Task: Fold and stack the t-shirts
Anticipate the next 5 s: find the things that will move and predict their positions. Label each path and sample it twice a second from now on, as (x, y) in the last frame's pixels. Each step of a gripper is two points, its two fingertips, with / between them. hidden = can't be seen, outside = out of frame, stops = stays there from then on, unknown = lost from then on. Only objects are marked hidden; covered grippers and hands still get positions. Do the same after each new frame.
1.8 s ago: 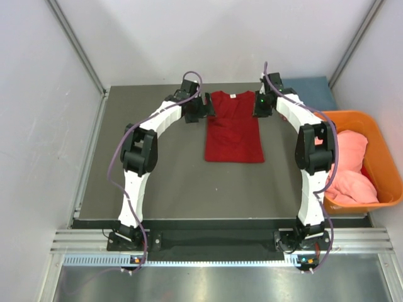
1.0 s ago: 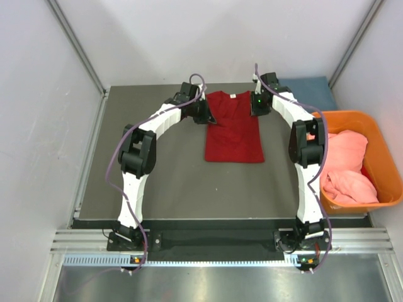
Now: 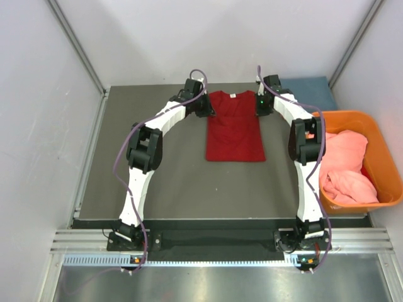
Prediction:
red t-shirt: (234, 128) (235, 127) (235, 127) (235, 127) (236, 126) (236, 125) (236, 125) (236, 125) (236, 125) (233, 132) (231, 139)
robot's left gripper: (215, 115)/(215, 115) (203, 118)/(207, 117) (205, 122)/(209, 121) (207, 124)/(211, 123) (210, 122)/(210, 122) (208, 122)/(209, 121) (201, 126)/(204, 125) (210, 151)/(215, 150) (210, 156)/(211, 155) (206, 166)/(206, 166) (197, 178)/(200, 178)
robot's right gripper: (256, 116)/(256, 116) (257, 115)/(257, 115) (257, 115)/(257, 115) (257, 115)/(257, 115) (259, 114)/(259, 114) (258, 112)/(261, 112) (258, 109)/(264, 110) (259, 140)/(265, 140) (261, 153)/(265, 153) (261, 163)/(261, 163) (261, 173)/(265, 173)

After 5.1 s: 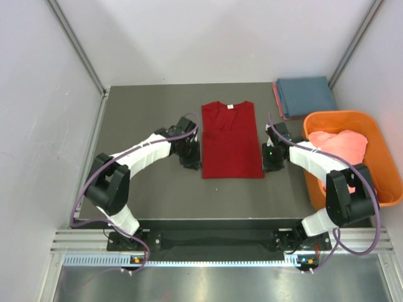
robot's left gripper: (198, 169)/(202, 169) (217, 138)/(219, 138) (206, 136)/(208, 135) (206, 134)/(208, 134) (204, 133)/(207, 133) (195, 131)/(200, 130) (195, 175)/(201, 174) (199, 175)/(204, 173) (202, 176)/(202, 176) (199, 176)/(204, 175) (205, 182)/(210, 180)
robot's right gripper: (263, 170)/(266, 170) (238, 143)/(238, 143) (230, 143)/(230, 143) (227, 135)/(227, 135) (226, 138)/(226, 138) (233, 132)/(239, 132) (257, 167)/(262, 167) (258, 168)/(263, 168) (263, 171)/(264, 171) (261, 172)/(267, 173) (261, 174)/(267, 176)

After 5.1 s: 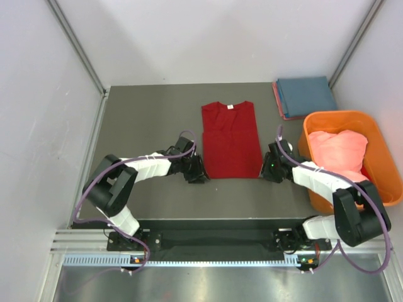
red t-shirt: (231, 141) (232, 141) (234, 145) (237, 149) (236, 140) (236, 131) stops
robot's left gripper: (205, 182)/(209, 180) (207, 179)/(207, 179) (205, 174)/(205, 174) (205, 173)/(205, 173) (208, 131)/(208, 131) (208, 112)/(208, 112) (204, 108)/(207, 107) (212, 113)/(213, 112) (210, 139)/(211, 139) (216, 126)/(218, 125) (213, 135)/(214, 135)
robot's right gripper: (261, 175)/(267, 177) (264, 176)/(264, 176) (269, 172)/(269, 172) (277, 175)/(277, 175) (275, 138)/(275, 138) (263, 109)/(263, 109) (257, 105)/(261, 106) (254, 115)/(256, 116) (253, 137)/(254, 137) (233, 128)/(234, 129) (239, 139)/(241, 139)

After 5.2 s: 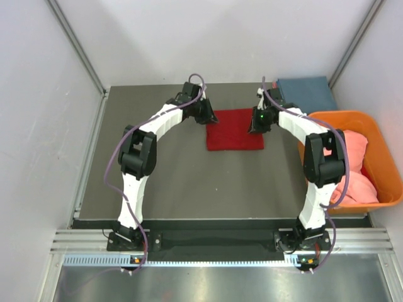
red t-shirt: (234, 130) (234, 130) (234, 130) (234, 130) (228, 134) (224, 136) (224, 137) (224, 137) (227, 135) (244, 120) (262, 108)
robot's left gripper: (216, 123)/(218, 122) (213, 131)/(216, 130) (203, 136)/(209, 134) (211, 149)/(211, 149) (202, 153)/(202, 153) (190, 150)/(194, 149) (199, 141)/(202, 140) (194, 143)/(197, 142) (179, 144)/(183, 143) (184, 150)/(189, 148) (186, 148)/(191, 147)
robot's right gripper: (249, 133)/(251, 133) (263, 134)/(265, 134) (262, 124)/(269, 125) (259, 137)/(267, 138) (255, 141)/(264, 142) (247, 132)/(256, 134) (248, 133)/(255, 135) (247, 132)/(251, 133) (251, 131)/(251, 131) (261, 105)/(261, 105) (278, 88)/(278, 88)

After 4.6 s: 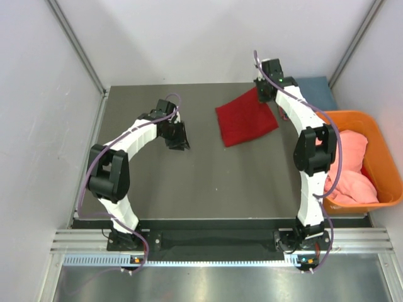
red t-shirt: (247, 117) (264, 107) (283, 103) (288, 100) (291, 97) (289, 96) (294, 93) (296, 90) (296, 91) (298, 93) (298, 94)
robot's left gripper: (184, 149)/(189, 148) (187, 149)/(191, 147) (190, 151)/(195, 150) (191, 152)/(196, 151) (191, 152)/(196, 151) (191, 152)/(196, 152) (192, 153)/(196, 152) (191, 155)/(196, 154) (191, 155)/(196, 155) (191, 152)/(196, 151) (189, 148)/(194, 148)
robot's right gripper: (263, 99)/(263, 99) (282, 88)/(282, 88) (302, 83)/(302, 83) (307, 76)/(307, 76) (308, 74)/(308, 74) (301, 71)/(301, 71) (313, 63)/(313, 63) (319, 69)/(319, 69) (321, 69)/(328, 66) (306, 66)/(308, 65) (286, 103)/(286, 103)

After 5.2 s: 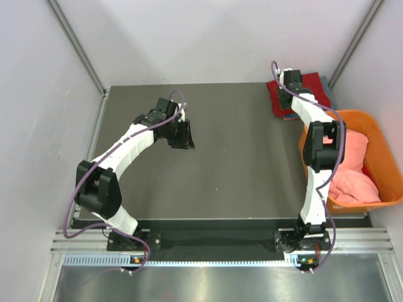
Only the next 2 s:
robot's left gripper: (189, 148)/(194, 147) (189, 138)/(194, 138) (178, 119)/(196, 119) (178, 128)/(195, 128) (177, 128)/(195, 128)
robot's right gripper: (285, 106)/(286, 106) (277, 99)/(280, 98) (258, 132)/(278, 132) (268, 130)/(289, 133) (270, 129)/(291, 132)

